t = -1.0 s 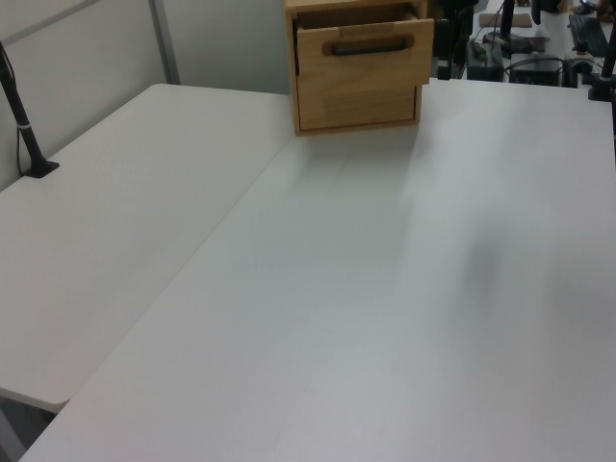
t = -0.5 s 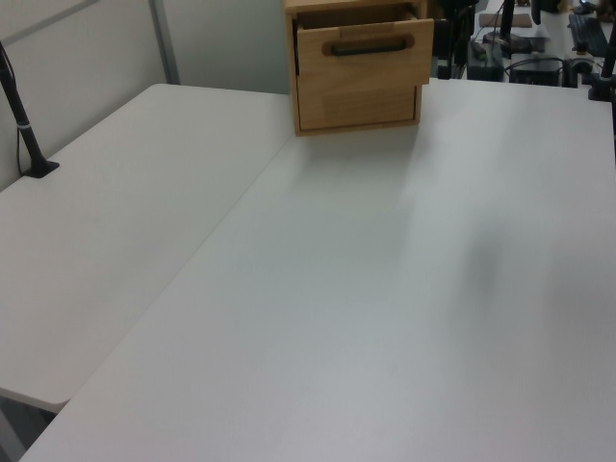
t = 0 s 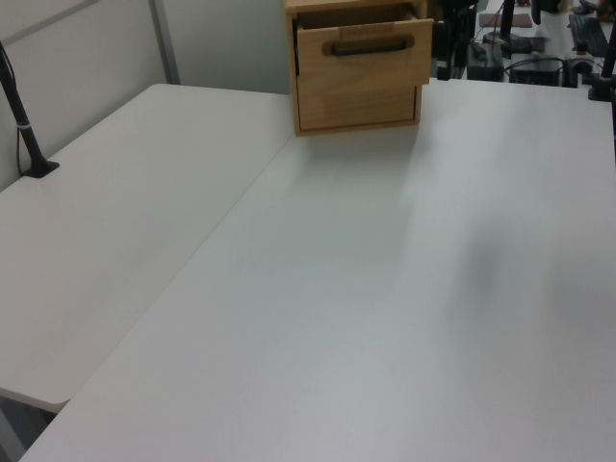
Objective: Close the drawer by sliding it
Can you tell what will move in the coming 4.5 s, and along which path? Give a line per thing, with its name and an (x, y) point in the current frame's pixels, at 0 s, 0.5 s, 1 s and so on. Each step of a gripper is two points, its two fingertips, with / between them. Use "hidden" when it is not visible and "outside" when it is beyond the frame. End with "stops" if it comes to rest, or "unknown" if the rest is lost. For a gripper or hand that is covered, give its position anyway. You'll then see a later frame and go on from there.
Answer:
wooden drawer with black handle: (364, 52) (364, 52) (364, 52) (363, 51) (360, 48) (357, 41) stops
gripper: (460, 66)/(445, 79) (423, 76)/(406, 78) (397, 69)/(391, 69) (375, 70)/(370, 70) (378, 54)/(372, 53) (383, 47)/(378, 45) (382, 44)/(376, 42) (385, 51)/(377, 51) (434, 63)/(423, 71) unknown

